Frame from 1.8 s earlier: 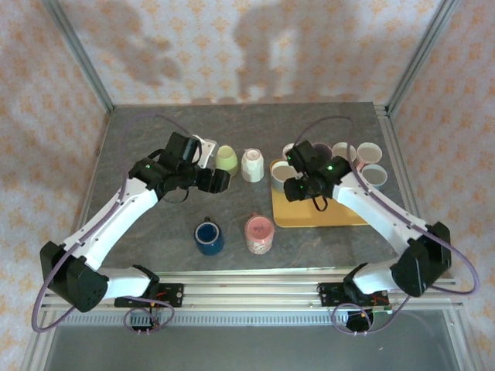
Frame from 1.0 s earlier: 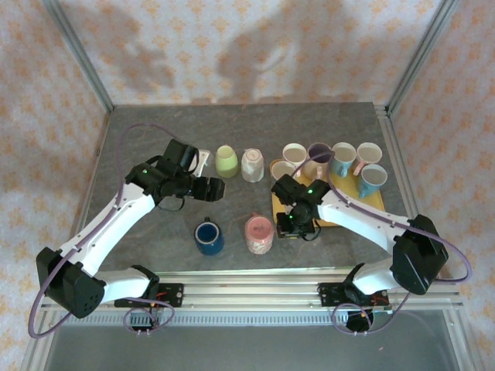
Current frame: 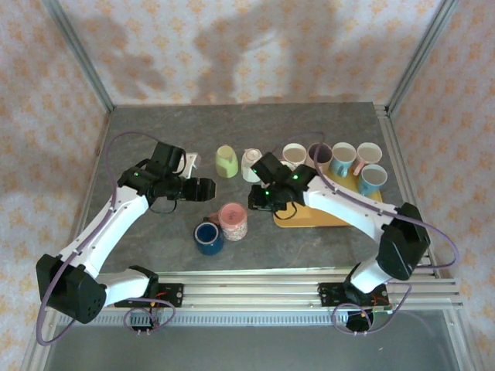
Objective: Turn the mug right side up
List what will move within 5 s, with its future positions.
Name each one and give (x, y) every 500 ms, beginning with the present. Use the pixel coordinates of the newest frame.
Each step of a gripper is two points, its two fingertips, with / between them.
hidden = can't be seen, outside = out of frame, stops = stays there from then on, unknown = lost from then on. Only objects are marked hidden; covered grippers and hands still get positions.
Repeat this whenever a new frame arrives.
pink patterned mug: (232, 221) (231, 221) (226, 210) (221, 200) (220, 199) (220, 199) (221, 199) (224, 203) (226, 205) stops
robot's left gripper: (193, 191)/(213, 191) (192, 193)/(212, 196) (190, 193)/(210, 195) (188, 174)/(203, 189) (191, 169)/(198, 186) (204, 177)/(202, 195) (208, 181)/(203, 197) (212, 196)/(209, 207) (213, 201)/(212, 205) (215, 202)/(213, 209) (216, 203)/(214, 209)
robot's right gripper: (252, 205)/(259, 206) (245, 230)/(254, 229) (228, 226)/(237, 227) (219, 209)/(230, 208) (254, 193)/(264, 192) (265, 185)/(275, 186) stops

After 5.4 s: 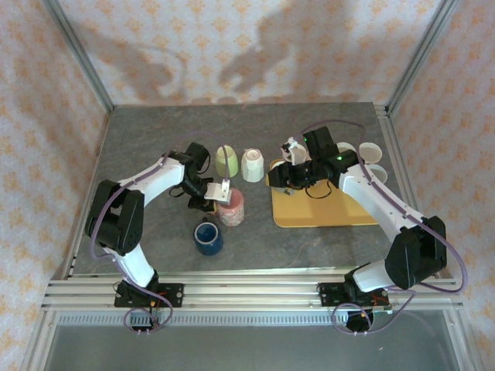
pink patterned mug: (230, 207) (228, 173) (226, 139) (219, 107) (213, 91) (213, 89) (215, 87) (215, 86) (217, 88) (234, 97) (250, 106)
robot's left gripper: (216, 206)/(216, 209) (220, 197)/(220, 200) (219, 163)/(221, 166) (217, 125)/(219, 126) (216, 110)/(217, 110) (217, 108)/(218, 108) (220, 106)/(221, 106) (220, 104)/(221, 104) (220, 105)/(222, 105) (219, 114)/(227, 113) (217, 128)/(230, 128)
robot's right gripper: (267, 183)/(275, 184) (270, 180)/(278, 181) (266, 170)/(275, 171) (264, 155)/(270, 156) (255, 142)/(259, 145) (246, 128)/(248, 133) (234, 116)/(234, 121) (230, 108)/(230, 113) (227, 107)/(227, 110) (234, 113)/(235, 114) (255, 121)/(257, 123)

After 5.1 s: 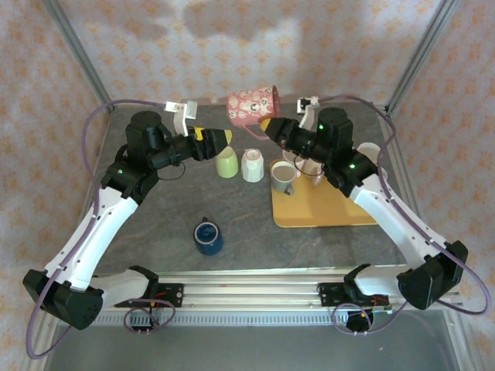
pink patterned mug: (253, 107) (295, 143) (325, 171) (338, 182) (341, 183) (343, 183) (345, 182) stops
robot's left gripper: (216, 131)/(230, 133) (222, 144)/(237, 150) (236, 158)/(251, 167) (235, 163)/(250, 172) (235, 163)/(249, 172) (233, 163)/(248, 172) (231, 163)/(247, 173) (223, 165)/(241, 174) (211, 167)/(231, 170) (208, 153)/(231, 153) (215, 157)/(234, 157)
robot's right gripper: (263, 124)/(266, 126) (304, 158)/(308, 159) (335, 184)/(340, 185) (339, 198)/(344, 199) (337, 197)/(341, 198) (343, 197)/(348, 198) (344, 194)/(348, 195) (339, 190)/(352, 194) (327, 184)/(341, 189) (321, 178)/(337, 183) (321, 178)/(337, 183)

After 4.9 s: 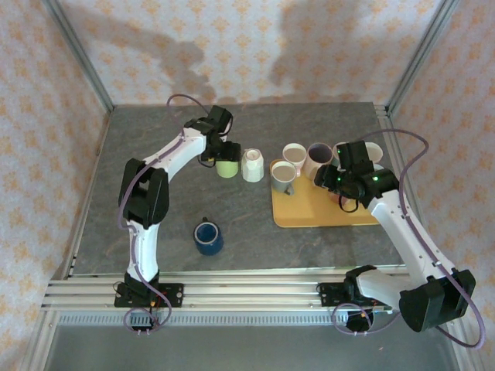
light green mug: (227, 162) (227, 161) (216, 176) (214, 180) (214, 179) (213, 179) (211, 178) (200, 173) (188, 167) stops
robot's left gripper: (214, 157)/(234, 157) (217, 154)/(232, 159) (207, 168)/(216, 178) (205, 169)/(214, 184) (189, 157)/(207, 163) (222, 174)/(222, 174) (227, 179)/(227, 179) (203, 171)/(203, 171) (176, 172)/(187, 166) (183, 177)/(194, 173) (188, 171)/(197, 167)

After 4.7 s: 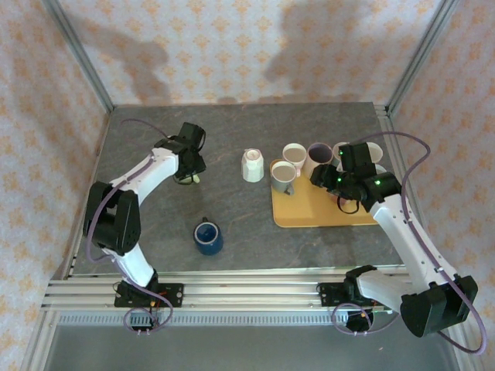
light green mug: (186, 166) (186, 166) (187, 166) (188, 165) (190, 164) (197, 154) (207, 140) (221, 137) (224, 137) (219, 136) (221, 134)
robot's left gripper: (186, 172)/(196, 168) (187, 173)/(195, 170) (188, 173)/(195, 170) (189, 172)/(191, 171) (190, 172)/(193, 171) (196, 160)/(199, 159) (209, 147)/(210, 145) (224, 143)/(225, 141) (228, 143)/(229, 141) (226, 138)/(226, 136) (226, 138)/(226, 137)
robot's right gripper: (316, 177)/(332, 183) (316, 177)/(332, 184) (316, 177)/(332, 184) (303, 181)/(317, 187) (296, 179)/(309, 185) (289, 170)/(297, 182) (266, 162)/(269, 176) (247, 148)/(247, 163) (237, 146)/(237, 153) (235, 141)/(234, 147) (231, 138)/(230, 139)

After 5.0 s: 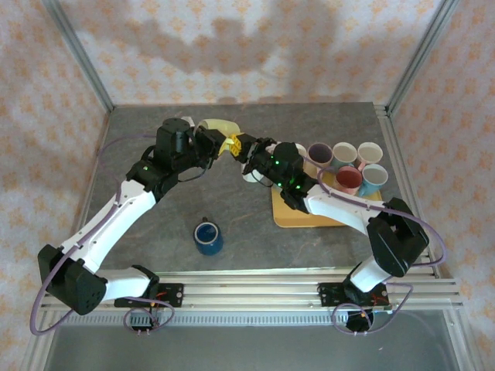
light green mug: (221, 134) (217, 139) (237, 158) (269, 169) (297, 179) (310, 189) stops
robot's left gripper: (226, 139)/(226, 137) (225, 147)/(228, 139) (218, 157)/(225, 145) (211, 164)/(222, 158) (212, 174)/(224, 172) (214, 175)/(226, 175) (214, 176)/(227, 175) (213, 176)/(226, 175) stops
robot's right gripper: (231, 138)/(230, 140) (229, 139)/(228, 140) (243, 154)/(243, 155) (267, 168)/(268, 168) (299, 186)/(300, 185) (309, 195)/(309, 194) (311, 196)/(312, 196) (310, 192)/(311, 192) (309, 191)/(310, 190) (308, 196)/(314, 195) (309, 199)/(318, 198)

